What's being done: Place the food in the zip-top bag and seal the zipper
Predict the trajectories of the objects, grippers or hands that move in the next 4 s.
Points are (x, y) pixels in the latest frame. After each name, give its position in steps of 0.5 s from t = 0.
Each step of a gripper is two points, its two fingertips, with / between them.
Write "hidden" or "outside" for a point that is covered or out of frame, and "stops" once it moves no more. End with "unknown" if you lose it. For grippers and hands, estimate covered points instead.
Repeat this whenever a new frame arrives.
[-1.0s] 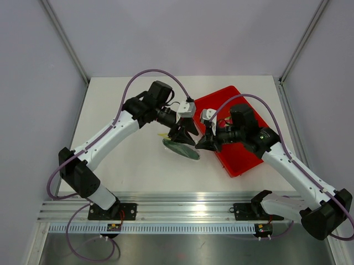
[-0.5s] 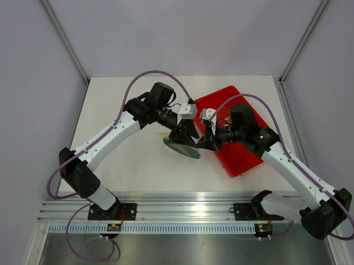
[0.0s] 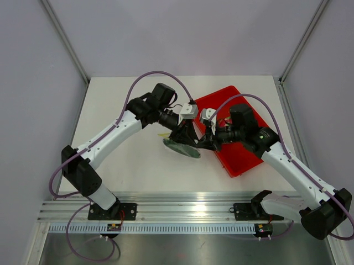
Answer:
clear zip-top bag with yellow zipper: (181, 146) (183, 149) (189, 147) (192, 139) (183, 132) (171, 120) (165, 133) (165, 137) (165, 137)
green cucumber: (182, 149) (185, 151) (192, 149) (193, 142) (184, 135) (172, 123) (165, 128) stops
robot's left gripper: (199, 142)/(197, 146) (198, 143)/(198, 144) (192, 141)/(191, 142) (172, 137)/(172, 138) (167, 134)/(167, 135) (155, 124)/(155, 125) (141, 116)/(150, 128) (129, 107)/(144, 111) (125, 111)/(141, 111)
robot's right gripper: (196, 145)/(196, 145) (198, 145)/(198, 145) (204, 135)/(204, 135) (205, 127)/(205, 127) (200, 126)/(200, 126) (185, 113)/(185, 113) (164, 120)/(173, 106) (197, 104)/(217, 100) (222, 127)/(243, 129)

